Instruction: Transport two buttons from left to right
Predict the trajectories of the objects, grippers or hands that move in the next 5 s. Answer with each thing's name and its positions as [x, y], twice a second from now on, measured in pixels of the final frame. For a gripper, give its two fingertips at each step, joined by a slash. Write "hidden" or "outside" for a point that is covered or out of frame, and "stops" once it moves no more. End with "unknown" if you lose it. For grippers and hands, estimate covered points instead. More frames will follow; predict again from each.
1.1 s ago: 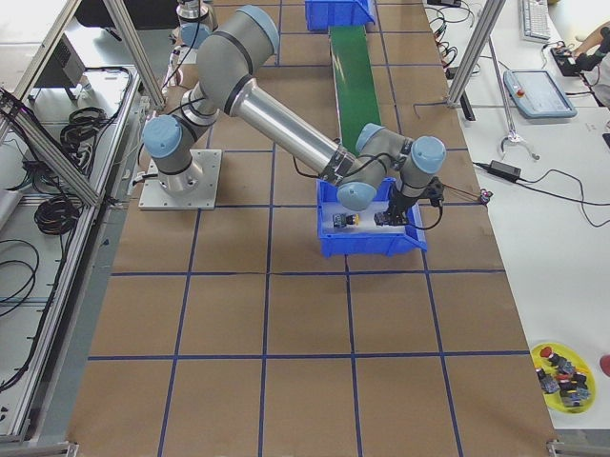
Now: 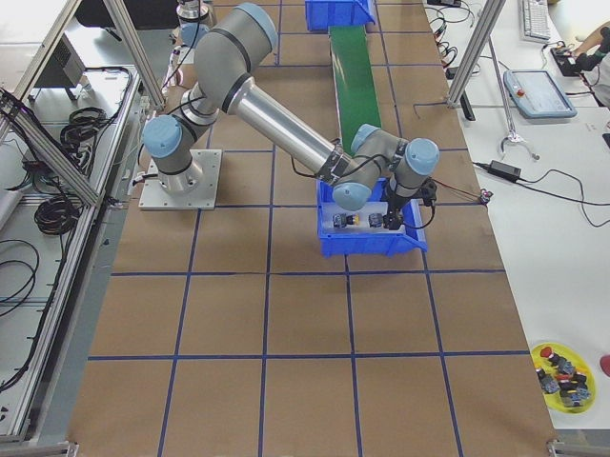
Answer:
robot's right gripper: [384, 204]/[388, 227] [390, 185]/[396, 211] [376, 143]/[381, 169] [353, 82]/[353, 104] [332, 69]/[330, 90] [324, 64]/[324, 84] stops

